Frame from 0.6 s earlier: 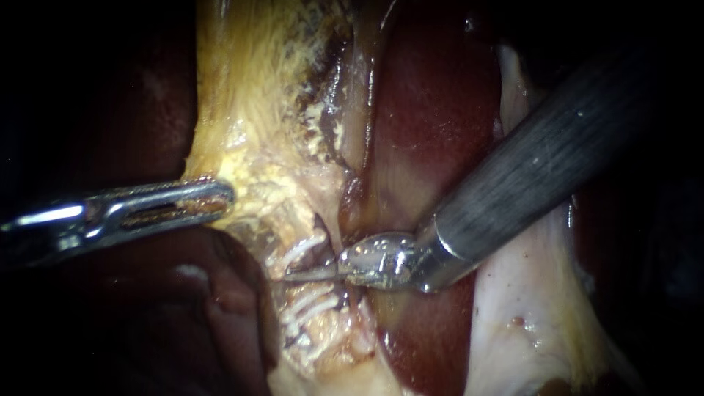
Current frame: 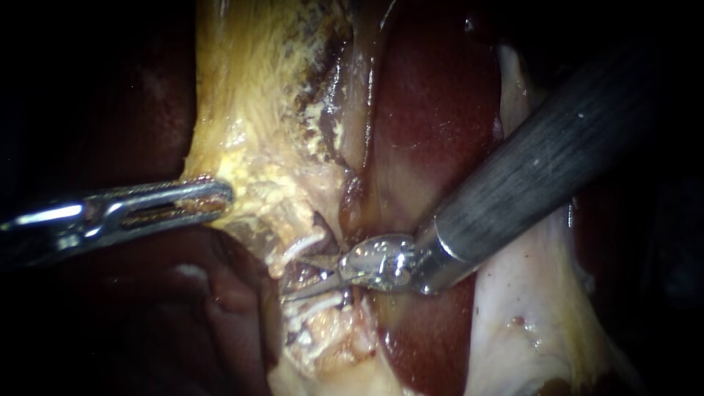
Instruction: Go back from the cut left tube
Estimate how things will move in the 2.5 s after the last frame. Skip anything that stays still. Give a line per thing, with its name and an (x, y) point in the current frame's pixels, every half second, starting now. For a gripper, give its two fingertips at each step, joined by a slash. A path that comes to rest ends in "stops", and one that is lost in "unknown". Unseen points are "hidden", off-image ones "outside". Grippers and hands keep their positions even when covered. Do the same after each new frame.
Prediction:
yellow gallbladder: (275, 119) (274, 119) (272, 117) (278, 114) (284, 112) (288, 110)
left gripper: (232, 189)/(229, 202) (231, 189)/(228, 202) (227, 184)/(223, 199) (238, 181)/(234, 197) (249, 179)/(244, 195) (255, 177)/(251, 194)
right gripper: (298, 259)/(284, 298) (299, 261)/(283, 303) (315, 278)/(329, 330) (352, 246)/(365, 301) (389, 213)/(402, 272) (411, 194)/(424, 254)

